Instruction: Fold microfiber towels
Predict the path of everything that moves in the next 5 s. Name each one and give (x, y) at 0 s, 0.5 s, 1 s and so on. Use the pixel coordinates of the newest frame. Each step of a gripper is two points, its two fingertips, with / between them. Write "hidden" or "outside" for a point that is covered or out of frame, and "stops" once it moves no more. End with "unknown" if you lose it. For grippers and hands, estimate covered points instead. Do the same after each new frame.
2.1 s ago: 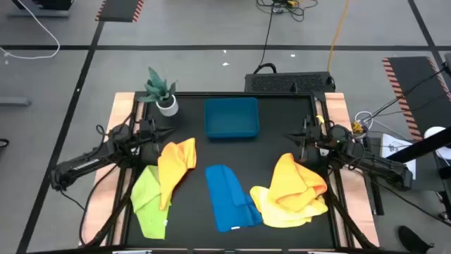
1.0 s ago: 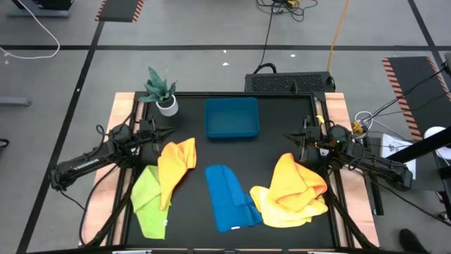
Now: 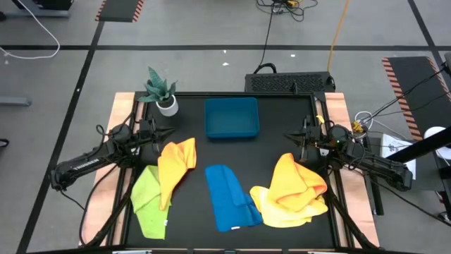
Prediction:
left gripper: (175, 130)/(175, 128) (175, 130)/(175, 128) (175, 130)/(175, 128) (175, 130)/(175, 128) (175, 129)/(174, 127) (176, 131)/(175, 129) (186, 140)/(186, 138) (198, 155)/(199, 152) (209, 175)/(212, 165) (207, 176)/(212, 164) (212, 177)/(216, 167)

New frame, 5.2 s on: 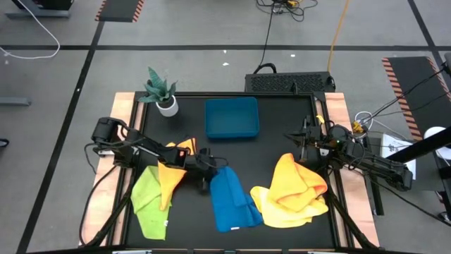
blue microfiber towel: (231, 200) (230, 198) (229, 194) (228, 192) (228, 191) (227, 190) (227, 188) (226, 186) stops
left gripper: (214, 178)/(218, 168) (212, 167)/(213, 165) (213, 163)/(213, 161) (213, 161)/(214, 158) (214, 160)/(215, 157) (217, 157)/(217, 155) (224, 155)/(222, 152) stops
right gripper: (283, 134)/(283, 136) (283, 134)/(283, 136) (285, 132)/(285, 134) (284, 137)/(284, 139) (276, 153)/(276, 155) (262, 170)/(263, 172) (246, 181)/(247, 183) (235, 184)/(235, 189) (231, 188)/(232, 195) (233, 188)/(233, 196) (235, 187)/(235, 193)

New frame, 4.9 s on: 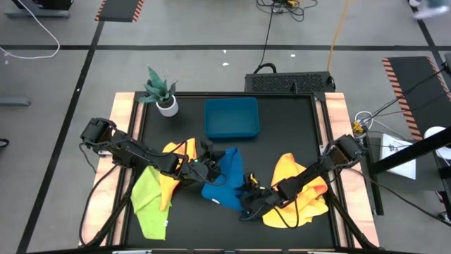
blue microfiber towel: (225, 183) (225, 181) (226, 181) (226, 188) (225, 199) (227, 190) (230, 175) stops
yellow microfiber towel: (288, 205) (288, 205) (288, 205) (288, 205) (288, 205) (288, 205) (288, 205) (288, 205) (288, 205) (290, 191) (291, 183)
orange microfiber towel: (295, 183) (295, 183) (295, 183) (295, 183) (295, 183) (295, 183) (295, 183) (295, 183) (296, 183) (303, 175) (306, 171)
left gripper: (226, 153)/(225, 151) (226, 153)/(225, 151) (220, 159)/(219, 157) (211, 177)/(210, 174) (198, 191)/(197, 189) (195, 173)/(194, 171) (198, 157)/(197, 155) stops
right gripper: (235, 188)/(235, 195) (235, 183)/(235, 186) (237, 182)/(238, 184) (241, 189)/(241, 191) (245, 193)/(245, 195) (253, 168)/(253, 170) (258, 155)/(258, 159) (255, 168)/(256, 175) (260, 179)/(262, 185) (272, 170)/(273, 174) (263, 161)/(262, 166)

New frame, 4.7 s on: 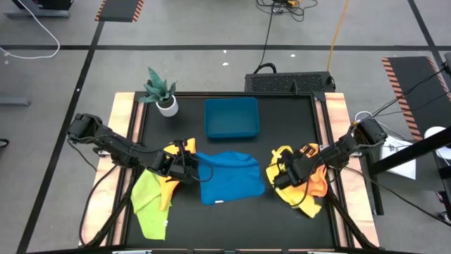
right gripper: (277, 162)/(278, 166) (253, 159)/(252, 167) (247, 157)/(246, 167) (245, 156)/(244, 166) (245, 155)/(244, 165) (244, 153)/(244, 164) (244, 152)/(243, 162) (244, 150)/(243, 160) (243, 147)/(241, 157) (242, 144)/(240, 154) (242, 141)/(240, 149)

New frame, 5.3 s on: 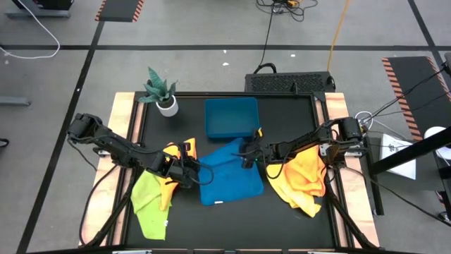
blue microfiber towel: (230, 174) (230, 174) (230, 175) (230, 175) (231, 176) (232, 175) (233, 176) (235, 180) (236, 182) stops
left gripper: (199, 162)/(197, 159) (199, 162)/(197, 159) (199, 162)/(197, 159) (199, 162)/(197, 159) (200, 159)/(199, 157) (203, 152)/(201, 150) (205, 152)/(204, 150) (206, 164)/(205, 162) (206, 174)/(205, 172) (207, 185)/(205, 182) (207, 187)/(203, 180)
right gripper: (242, 140)/(240, 146) (244, 138)/(242, 143) (242, 143)/(240, 146) (239, 147)/(238, 150) (248, 153)/(247, 155) (256, 155)/(256, 157) (259, 161)/(259, 163) (260, 175)/(260, 177) (261, 184)/(261, 186) (262, 190)/(262, 193) (262, 190)/(264, 197)

